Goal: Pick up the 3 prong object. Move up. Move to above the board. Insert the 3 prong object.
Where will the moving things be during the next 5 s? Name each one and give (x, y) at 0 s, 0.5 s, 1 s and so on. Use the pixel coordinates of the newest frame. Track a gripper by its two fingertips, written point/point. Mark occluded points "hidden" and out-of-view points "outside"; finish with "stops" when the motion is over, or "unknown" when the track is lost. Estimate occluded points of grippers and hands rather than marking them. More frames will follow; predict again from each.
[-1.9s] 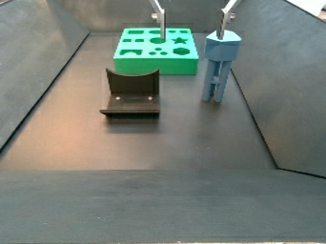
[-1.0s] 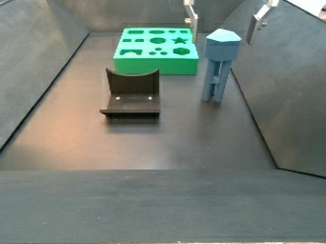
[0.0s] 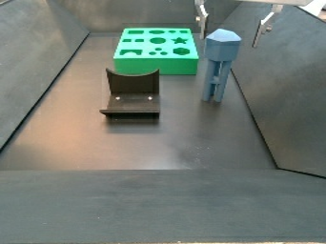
blue three-prong object: (220, 63) (220, 63) (220, 63) (220, 63) (217, 62) (219, 60) (220, 60) (224, 46) (238, 23) (258, 1) (228, 0)
gripper: (205, 38)/(250, 45) (203, 36)/(245, 44) (201, 37)/(241, 45) (201, 39)/(240, 49) (208, 50)/(230, 57) (212, 49)/(228, 54) (214, 50)/(230, 55) (216, 36)/(234, 40) (231, 11)/(250, 15) outside outside

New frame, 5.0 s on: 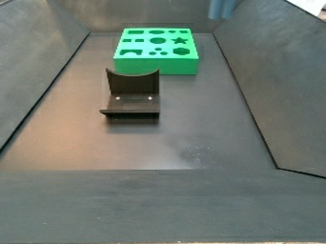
blue three-prong object: (228, 0) hidden hidden hidden hidden (159, 0) (160, 1) (159, 9) (155, 15) (155, 18) (156, 19)
gripper: outside outside outside outside outside outside outside outside (147, 2)/(161, 4) (148, 5)/(161, 7) (148, 7)/(162, 9)

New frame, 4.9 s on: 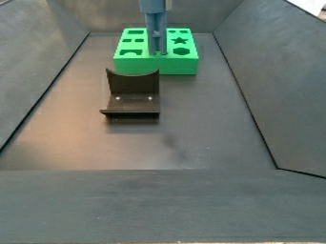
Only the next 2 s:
gripper: (148, 7)/(162, 9) (149, 7)/(162, 9) (149, 7)/(162, 9) (150, 6)/(163, 9) (151, 16)/(163, 18)

